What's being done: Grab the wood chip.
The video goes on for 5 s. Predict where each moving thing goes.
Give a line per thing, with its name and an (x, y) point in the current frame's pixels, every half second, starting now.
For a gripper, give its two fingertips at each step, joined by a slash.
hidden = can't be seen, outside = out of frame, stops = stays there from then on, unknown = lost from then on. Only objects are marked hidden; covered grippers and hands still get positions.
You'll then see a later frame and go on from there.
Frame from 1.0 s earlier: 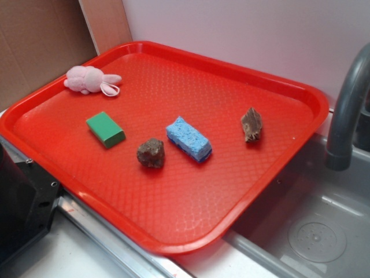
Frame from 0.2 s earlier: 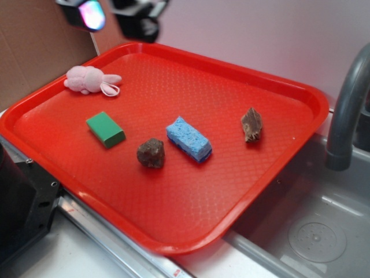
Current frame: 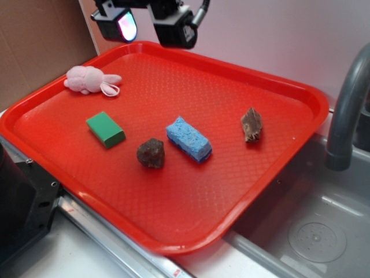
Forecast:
brown wood chip: (251, 125) (251, 125) (251, 125) (251, 125) (251, 125) (260, 128) (265, 118) (266, 117) (266, 116) (250, 117) (234, 117)
blue sponge: (189, 140) (189, 140) (189, 140) (189, 140) (189, 140) (189, 140) (189, 140) (173, 147) (170, 148) stops
brown rock: (151, 153) (151, 153) (151, 153) (151, 153) (151, 153) (151, 153) (151, 153) (144, 155) stops
robot's right gripper: (136, 43)/(182, 46) (137, 43)/(183, 46) (186, 67)/(238, 71) (185, 127)/(234, 138) (186, 127)/(234, 138) (227, 125)/(275, 130) (225, 140)/(273, 143) (199, 99)/(251, 97) (212, 101)/(262, 86) (241, 118)/(290, 108) (249, 125)/(281, 123)

